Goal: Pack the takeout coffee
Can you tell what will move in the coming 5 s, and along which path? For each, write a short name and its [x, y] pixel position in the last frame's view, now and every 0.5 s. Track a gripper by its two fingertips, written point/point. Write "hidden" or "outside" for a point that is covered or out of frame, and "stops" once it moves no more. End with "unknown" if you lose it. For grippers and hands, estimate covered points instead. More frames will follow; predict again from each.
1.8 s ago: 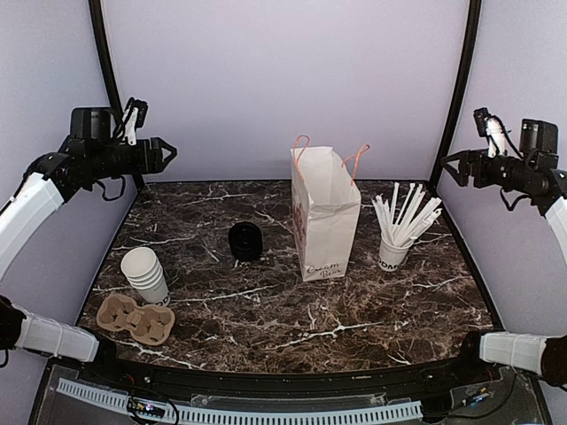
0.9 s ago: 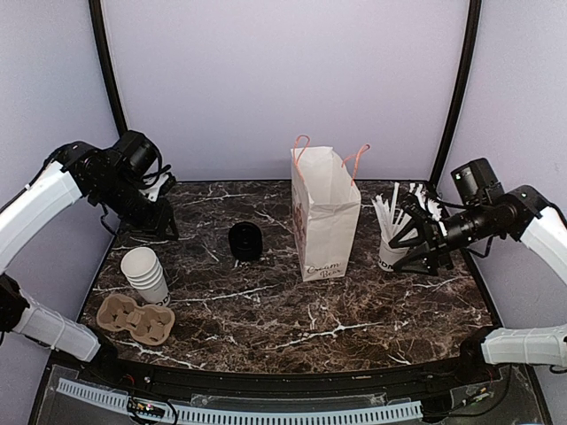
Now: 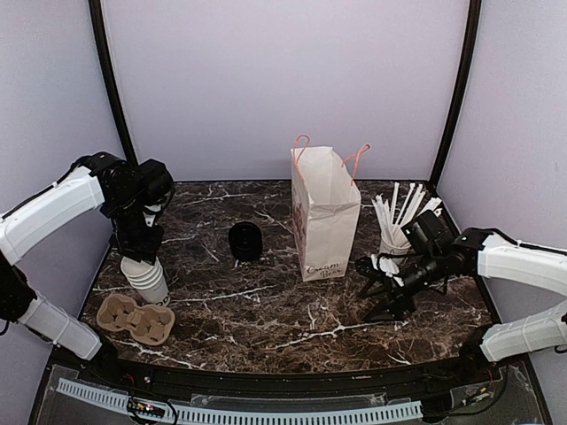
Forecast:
white paper cup: [144, 270] [144, 270] [142, 270] [141, 270] [141, 263] [153, 222] [170, 196] [183, 198] [181, 205] stops
stack of white paper cups: [147, 279] [147, 279] [145, 279] [145, 278] [145, 272] [156, 231] [173, 202] [187, 204] [184, 212] [176, 211] [180, 213]
robot's left gripper: [141, 260]/[154, 263] [149, 261]/[156, 262] [149, 263]/[154, 264] [152, 265]/[153, 266] [152, 262]/[152, 262] [170, 222]/[171, 222] [185, 187]/[186, 187] [193, 193]/[193, 193] [189, 199]/[189, 199] [186, 198]/[187, 198] [182, 195]/[182, 195]
robot's right gripper: [365, 319]/[361, 297] [364, 320]/[360, 297] [364, 319]/[360, 296] [364, 319]/[361, 295] [364, 318]/[362, 294] [366, 314]/[364, 291] [367, 309]/[367, 286] [368, 307]/[368, 284] [368, 306]/[369, 282] [371, 302]/[372, 279] [372, 299]/[374, 275]

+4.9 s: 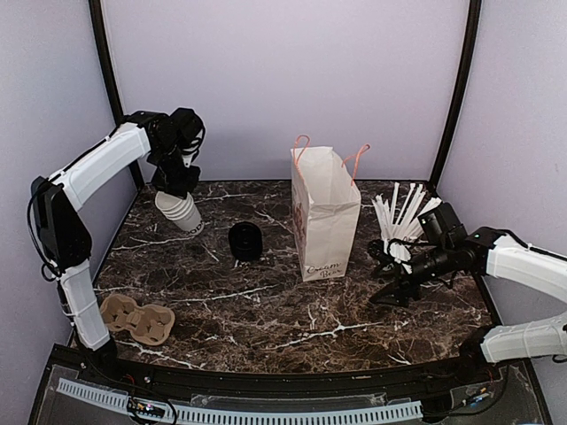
white paper cup: [177, 206] [172, 207] [162, 198] [163, 197] [162, 194] [163, 187] [169, 179] [181, 174] [243, 236] [266, 321] [285, 316]
stack of white paper cups: [181, 213] [177, 214] [165, 205] [174, 210] [175, 214] [173, 214] [176, 213] stops
robot's left gripper: [184, 196]/[184, 196] [177, 200]/[177, 200] [177, 192]/[177, 192] [176, 190]/[177, 190] [177, 193]/[178, 193] [173, 187]/[173, 187] [180, 181]/[180, 181] [192, 166]/[193, 166] [240, 237]/[241, 238] [275, 322]/[275, 323] [289, 323]/[292, 330]

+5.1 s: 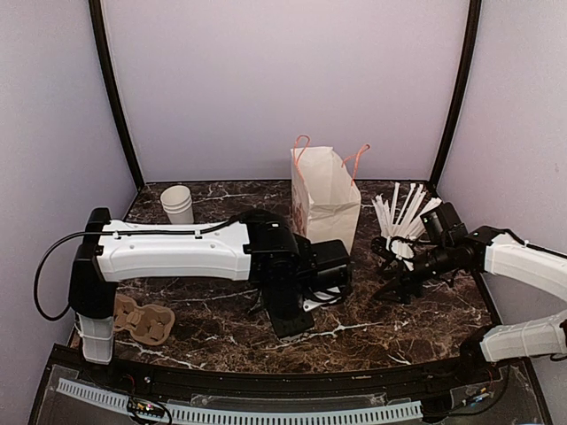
black cup lid: hidden [245, 236] [245, 236] [245, 236] [246, 235] [252, 235] [252, 235] [252, 235] [252, 235] [252, 235] [252, 215]
robot's left gripper: [289, 320]/[293, 332] [265, 232]/[281, 253] [219, 224]/[232, 229] [222, 230]/[232, 232] [225, 229]/[231, 230] [227, 228]/[239, 230] [231, 228]/[241, 228] [234, 230]/[240, 231] stops

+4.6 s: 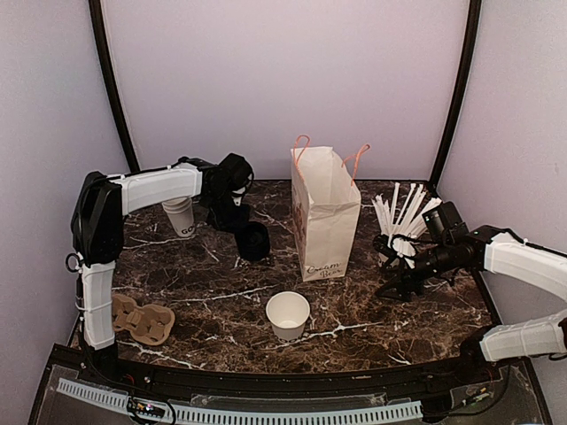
black cup lid: [252, 235] [252, 207] [252, 179] [261, 161] [275, 160] [284, 156] [285, 158] [279, 158] stops
robot's left gripper: [235, 232]/[241, 232] [236, 224]/[239, 225] [237, 191]/[240, 191] [246, 151]/[248, 150] [267, 162]/[269, 162] [278, 154]/[280, 154] [280, 157]/[281, 157] [273, 154]/[274, 155] stops
robot's right gripper: [377, 293]/[382, 271] [377, 293]/[382, 271] [380, 287]/[384, 264] [384, 221]/[384, 193] [362, 188]/[356, 177] [340, 161]/[324, 167] [312, 166]/[296, 179] [302, 156]/[284, 172] [301, 152]/[282, 170] [294, 156]/[278, 174] [293, 157]/[277, 176]

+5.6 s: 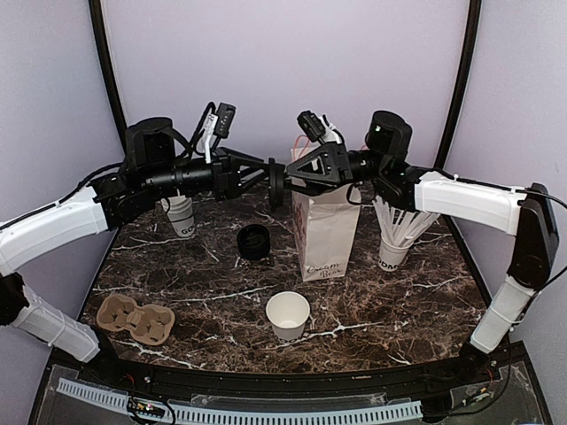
black cup lid: [276, 183] [251, 261] [256, 283] [254, 289] [254, 290] [254, 290] [254, 290] [257, 292] [268, 298] [279, 303] [287, 306]
robot's left gripper: [262, 163]/[270, 169] [257, 172]/[266, 179] [219, 221]/[234, 225] [221, 266]/[242, 274] [232, 280]/[256, 289] [237, 281]/[264, 295] [240, 278]/[264, 295] [244, 281]/[263, 297] [239, 265]/[259, 282] [269, 268]/[284, 295] [276, 284]/[288, 312]
robot's right gripper: [288, 172]/[277, 183] [282, 179]/[276, 186] [300, 197]/[300, 185] [379, 226]/[377, 195] [397, 275]/[404, 251] [396, 270]/[402, 246] [413, 225]/[420, 199] [418, 215]/[433, 198] [422, 209]/[438, 194] [421, 209]/[435, 193] [420, 217]/[434, 201]

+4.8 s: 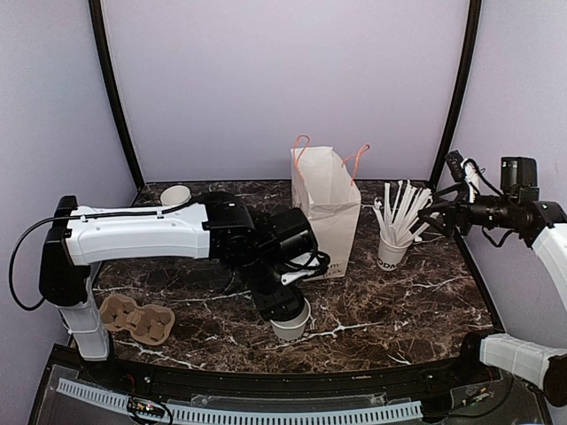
black cup lid: [285, 305] [288, 307] [291, 312] stops
robot's left gripper: [274, 286]/[286, 314] [279, 291]/[289, 320] [283, 294]/[293, 323] [283, 296]/[292, 325] [283, 289]/[293, 319] [285, 294]/[295, 324] [282, 292]/[291, 322] [283, 294]/[292, 324] [283, 296]/[293, 327] stops
robot's right gripper: [420, 213]/[434, 197] [419, 219]/[433, 202] [419, 221]/[433, 204] [419, 222]/[432, 205] stops

